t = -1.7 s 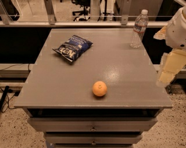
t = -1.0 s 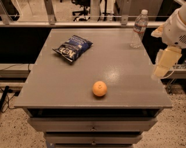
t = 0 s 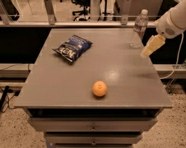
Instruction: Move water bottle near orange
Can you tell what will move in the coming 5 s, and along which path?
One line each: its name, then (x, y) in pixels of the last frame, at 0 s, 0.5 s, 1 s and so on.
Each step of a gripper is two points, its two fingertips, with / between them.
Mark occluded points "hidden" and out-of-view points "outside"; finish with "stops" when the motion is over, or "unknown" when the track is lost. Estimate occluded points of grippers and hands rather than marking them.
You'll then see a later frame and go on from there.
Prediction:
clear plastic water bottle: (139, 30) (139, 30) (139, 30) (139, 30) (139, 30) (139, 30) (139, 30) (139, 30) (140, 29) (143, 27) (144, 26)
robot gripper: (143, 56)/(151, 25) (136, 48)/(147, 20) (134, 41)/(147, 17) (136, 35)/(148, 14) (137, 31)/(149, 13) (136, 31)/(147, 14) (133, 30)/(143, 16) (130, 28)/(139, 18) (132, 25)/(137, 19) (136, 22)/(140, 18) (137, 21)/(141, 16)

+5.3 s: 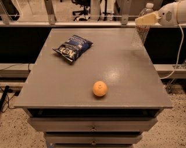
clear plastic water bottle: (143, 26) (137, 33) (130, 44) (123, 56) (118, 62) (116, 63) (115, 65) (114, 66) (113, 65) (109, 61) (94, 53)
robot gripper: (136, 22)/(140, 16) (130, 29)/(134, 23) (124, 40)/(128, 33) (117, 51)/(122, 43) (111, 57)/(117, 48) (109, 60)/(115, 50) (108, 63)/(114, 53) (107, 65)/(114, 54) (107, 68)/(115, 51) (112, 77)/(119, 47) (115, 79)/(121, 47)

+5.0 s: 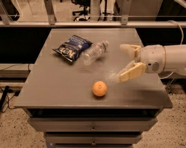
clear plastic water bottle: (94, 53) (90, 52) (94, 56) (93, 56) (91, 55) (90, 55) (91, 55) (92, 56) stops
robot gripper: (115, 79)/(121, 47) (116, 79)/(122, 47) (117, 78)/(125, 47) (118, 75)/(128, 45) (114, 73)/(129, 45) (109, 70)/(124, 40) (107, 65)/(119, 34) (107, 63)/(113, 31) (107, 63)/(107, 32) (106, 64)/(101, 35) (105, 66)/(95, 38)

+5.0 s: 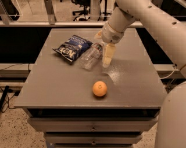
clear plastic water bottle: (92, 56) (93, 57) (94, 58) (97, 57) (105, 54) (113, 53) (119, 55) (120, 56) (120, 58) (120, 65) (120, 69)
robot gripper: (105, 66)/(95, 38) (104, 65)/(95, 42) (103, 64)/(96, 46) (105, 62)/(98, 48) (112, 59)/(107, 45) (120, 57)/(115, 44) (127, 60)/(122, 46) (126, 62)/(124, 48) (126, 65)/(124, 51) (124, 73)/(124, 58) (124, 78)/(124, 63)

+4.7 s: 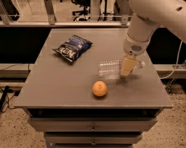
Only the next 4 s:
clear plastic water bottle: (120, 67) (120, 70) (120, 74) (121, 74) (123, 76) stops
robot gripper: (124, 75)/(124, 61) (124, 79)/(124, 64) (124, 83)/(124, 67) (124, 84)/(125, 66) (125, 88)/(126, 64) (127, 88)/(128, 58) (136, 78)/(138, 47) (148, 65)/(151, 33) (159, 54)/(162, 22)

